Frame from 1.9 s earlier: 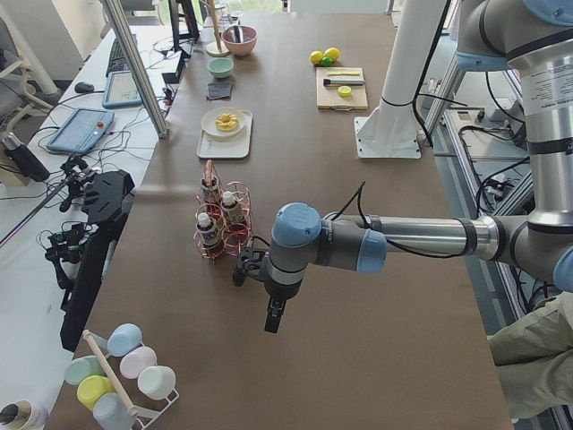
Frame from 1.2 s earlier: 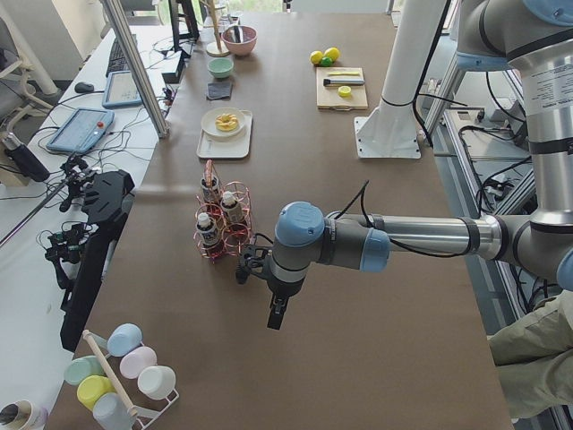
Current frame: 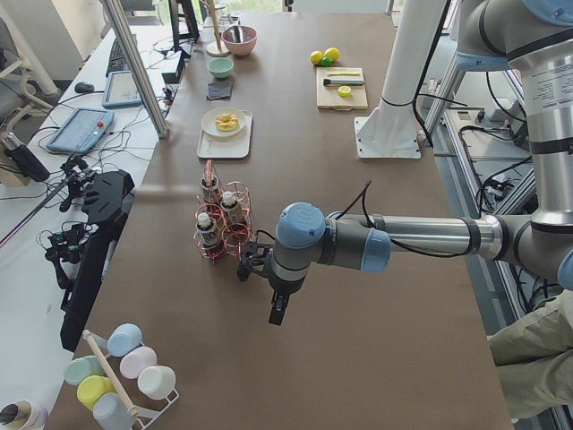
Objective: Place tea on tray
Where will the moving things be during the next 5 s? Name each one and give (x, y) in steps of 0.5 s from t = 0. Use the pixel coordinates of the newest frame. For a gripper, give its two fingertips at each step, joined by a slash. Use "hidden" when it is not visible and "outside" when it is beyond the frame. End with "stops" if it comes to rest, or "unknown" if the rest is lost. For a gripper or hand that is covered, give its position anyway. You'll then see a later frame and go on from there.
tea bottle with white cap: (233, 211) (233, 211) (233, 211) (233, 211) (233, 211) (233, 211) (233, 212) (234, 214) (234, 214) (240, 202) (247, 186)
robot's left gripper: (275, 319)/(283, 287) (273, 315)/(282, 284) (271, 306)/(280, 275) (255, 259)/(261, 229) (243, 221)/(248, 196) (236, 205)/(241, 183) (228, 206)/(233, 186) (225, 206)/(230, 188) (226, 203)/(228, 194) (228, 195)/(230, 187) (226, 180)/(228, 172)

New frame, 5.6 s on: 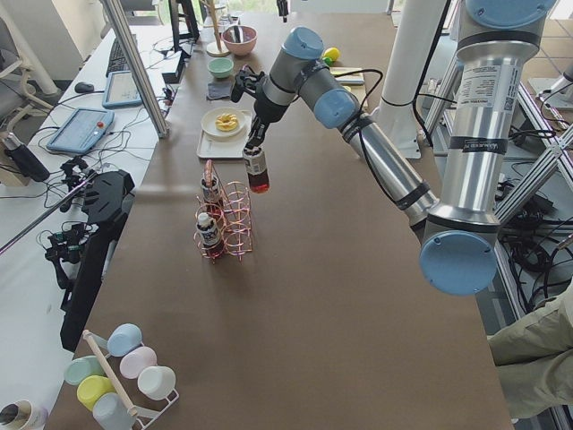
tea bottle with white cap: (256, 168) (271, 141) (284, 117) (288, 118) (293, 119) (293, 119) (293, 119) (293, 119) hidden hidden hidden
robot's left gripper: (247, 151)/(249, 143) (263, 116)/(264, 110) (278, 101)/(279, 95) (285, 102)/(286, 97) (287, 105)/(288, 100) (287, 103)/(290, 89) (274, 104)/(277, 89) (257, 130)/(262, 112) (247, 164)/(255, 144) (252, 181)/(259, 159) (254, 183)/(260, 161)
robot's right gripper: (283, 24)/(280, 18) (283, 24)/(279, 19) (283, 25)/(278, 20) (282, 25)/(278, 20) (282, 24)/(277, 19) (278, 23)/(274, 18) (274, 33)/(272, 30) (274, 61)/(276, 57) (279, 80)/(280, 72) (281, 93)/(282, 83) (282, 97)/(283, 90)

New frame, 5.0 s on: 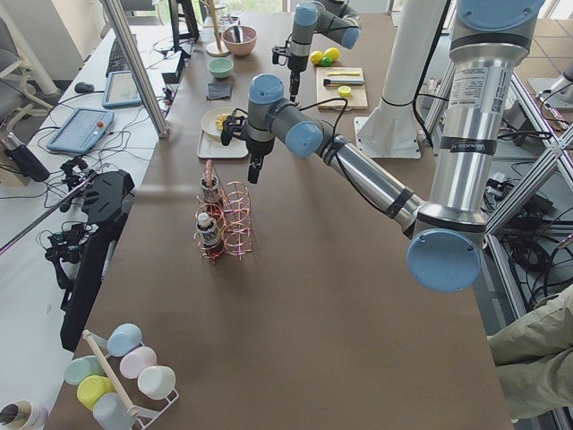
tea bottle with white cap: hidden hidden hidden (245, 116) (230, 124) (219, 131) stops
robot's left gripper: (254, 183)/(260, 161) (254, 184)/(259, 162) (258, 192)/(263, 168) (269, 212)/(273, 185) (276, 222)/(278, 195) (277, 224)/(279, 197) (279, 225)/(280, 198) (279, 226)/(280, 198) (278, 226)/(279, 199) (275, 245)/(278, 216) (274, 265)/(277, 236)
robot's right gripper: (282, 97)/(283, 90) (282, 95)/(282, 92) (266, 87)/(266, 83) (224, 90)/(226, 86) (204, 102)/(206, 97) (202, 104)/(204, 100) (203, 105)/(205, 101) (203, 106)/(205, 101) (203, 98)/(207, 88) (213, 64)/(217, 54) (244, 36)/(243, 27)

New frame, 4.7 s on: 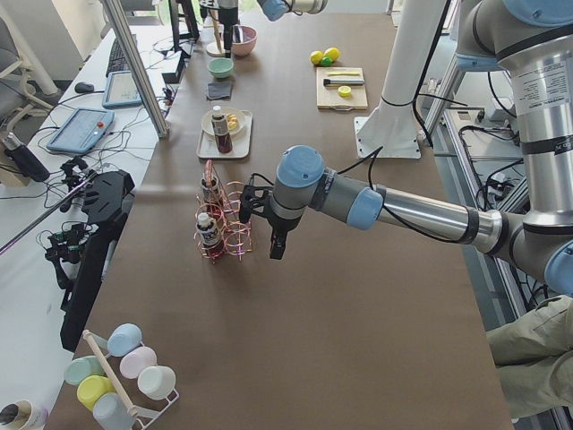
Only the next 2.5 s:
robot's left gripper: (274, 253)/(278, 224) (274, 269)/(278, 240) (280, 282)/(286, 252) (282, 286)/(286, 256) (284, 294)/(286, 264) (278, 294)/(282, 264)
robot's right gripper: (219, 53)/(222, 44) (254, 32)/(253, 23) (271, 22)/(269, 13) (276, 17)/(275, 9) stops

